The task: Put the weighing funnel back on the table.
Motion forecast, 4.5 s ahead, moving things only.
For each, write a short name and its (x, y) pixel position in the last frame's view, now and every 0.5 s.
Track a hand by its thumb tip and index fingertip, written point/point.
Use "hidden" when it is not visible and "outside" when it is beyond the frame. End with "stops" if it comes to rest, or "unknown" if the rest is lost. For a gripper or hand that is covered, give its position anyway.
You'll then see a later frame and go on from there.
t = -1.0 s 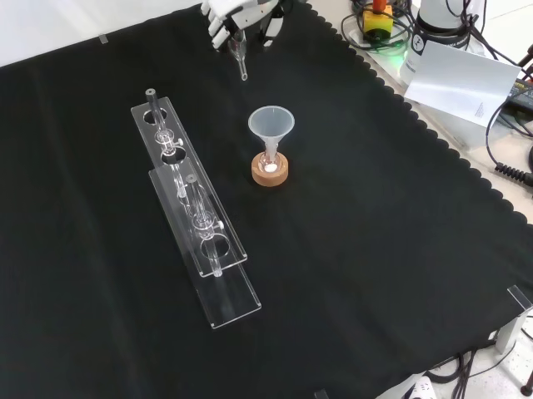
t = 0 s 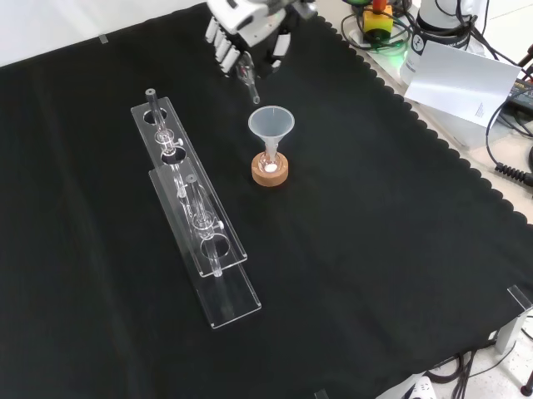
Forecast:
glass weighing funnel: (247, 74) (234, 72) (220, 69) (216, 82) (214, 99) (213, 116) (212, 123) (212, 128) stops
white robot hand: (262, 72)/(233, 72) (249, 72)/(219, 70) (235, 72)/(205, 67) (231, 85)/(201, 80) (229, 101)/(199, 96) (227, 117)/(198, 112) (226, 125)/(197, 120) (226, 130)/(196, 126) stops

